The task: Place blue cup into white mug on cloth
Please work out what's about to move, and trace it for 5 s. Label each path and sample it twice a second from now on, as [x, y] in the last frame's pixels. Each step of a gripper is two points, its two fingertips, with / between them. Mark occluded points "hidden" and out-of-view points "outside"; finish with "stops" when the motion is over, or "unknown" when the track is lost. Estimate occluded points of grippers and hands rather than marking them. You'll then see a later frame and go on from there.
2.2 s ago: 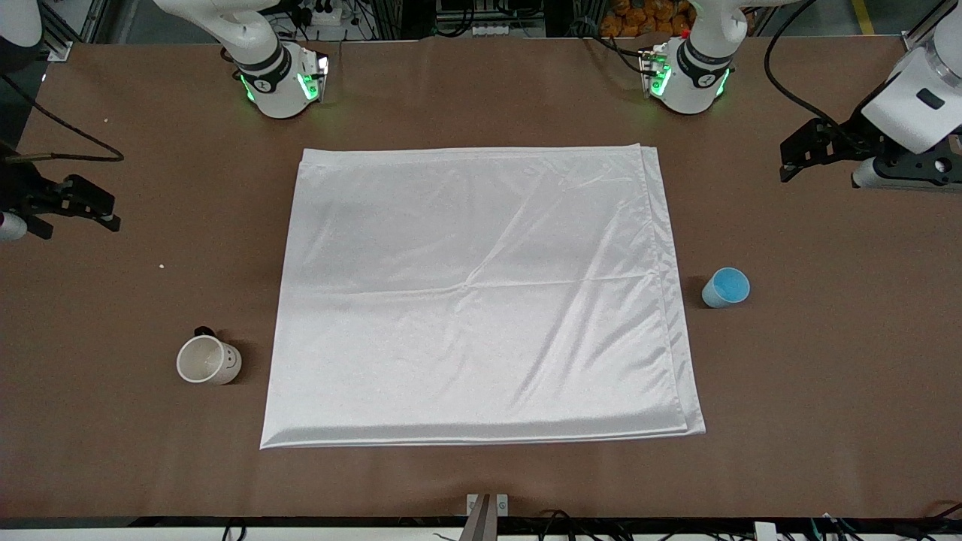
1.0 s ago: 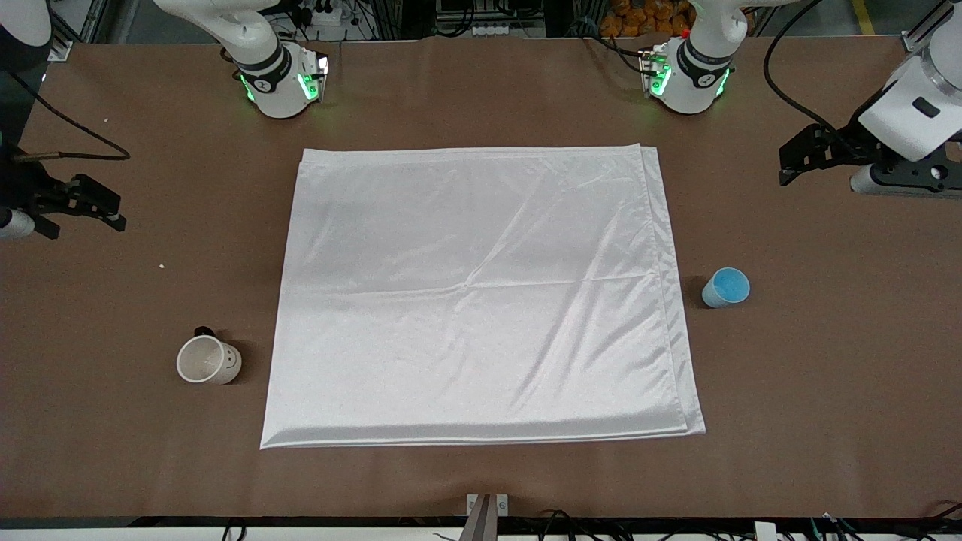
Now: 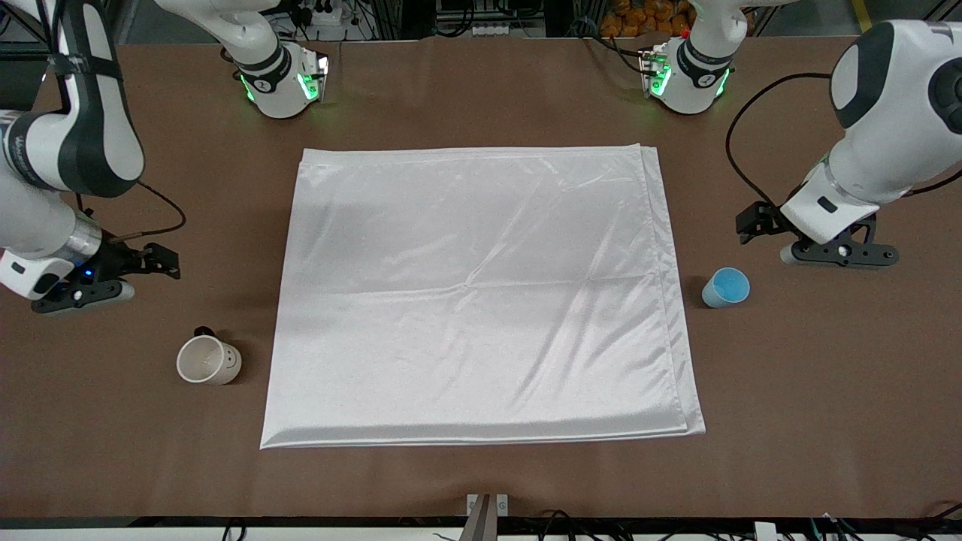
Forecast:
white mug: [209, 359] [209, 359] [209, 359] [211, 360] [222, 363] [233, 367] [257, 366] [334, 347] [411, 328] [458, 315] [476, 311]
blue cup: [726, 287] [726, 287] [726, 287] [726, 287] [727, 288] [728, 289] [733, 289] [755, 285] [777, 281] [789, 270] [785, 255]
robot's left gripper: [744, 240]/[800, 243] [722, 274]/[769, 276] [701, 286]/[744, 289] [692, 292]/[732, 294] [691, 291]/[731, 293] [703, 293]/[725, 294] [714, 294]/[715, 294] [723, 302]/[724, 302] [757, 289]/[759, 289] [783, 257]/[786, 257] [774, 237]/[776, 238]
robot's right gripper: [126, 285]/[174, 274] [164, 314]/[207, 302] [174, 326]/[215, 314] [188, 335]/[217, 326] [197, 336]/[207, 332] [206, 344]/[214, 341] [245, 344]/[253, 342] [339, 320]/[348, 319] [406, 296]/[415, 295] [458, 286]/[466, 285] [477, 279]/[486, 278]

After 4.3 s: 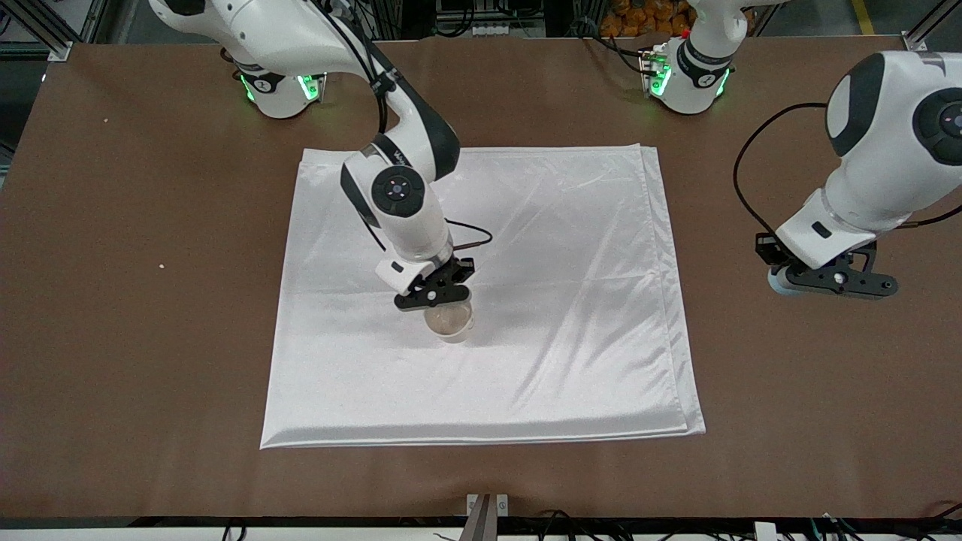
white mug: [449, 317] [467, 313] [485, 309] stops
blue cup: [791, 277] [787, 262] [783, 247] [739, 236] [641, 229] [563, 245] [503, 270] [491, 296] [490, 303] stops
robot's left gripper: [776, 271]/[778, 271] [774, 240]/[776, 240] [771, 237]/[774, 237] [727, 228]/[729, 229] [617, 219]/[619, 220] [515, 230]/[517, 231] [483, 264]/[485, 265] [471, 287]/[472, 288] [471, 295]/[472, 296] [466, 292]/[479, 300] [462, 275]/[500, 299]
robot's right gripper: [441, 288]/[449, 287] [470, 283]/[478, 282] [474, 283]/[493, 280] [422, 274]/[469, 271] [333, 236]/[389, 234] [173, 213]/[238, 206] [84, 229]/[145, 220] [105, 247]/[163, 239] [90, 244]/[148, 238] [76, 244]/[135, 239] [36, 231]/[101, 227]

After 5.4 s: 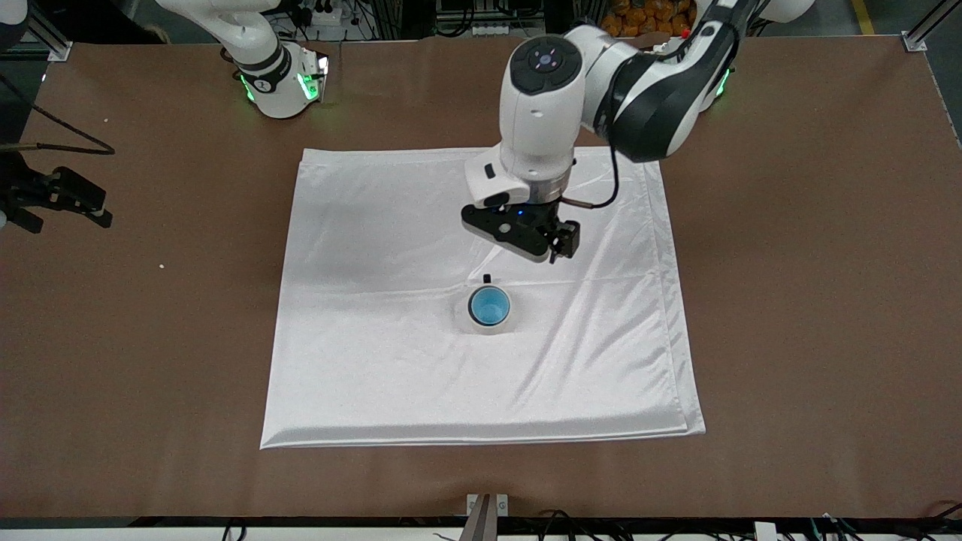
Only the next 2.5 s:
robot's left gripper: [504, 236]/[551, 258] [577, 179]/[637, 197] [652, 165]/[714, 175] [710, 183]/[770, 185] [717, 187]/[777, 187] [732, 194]/[792, 193]

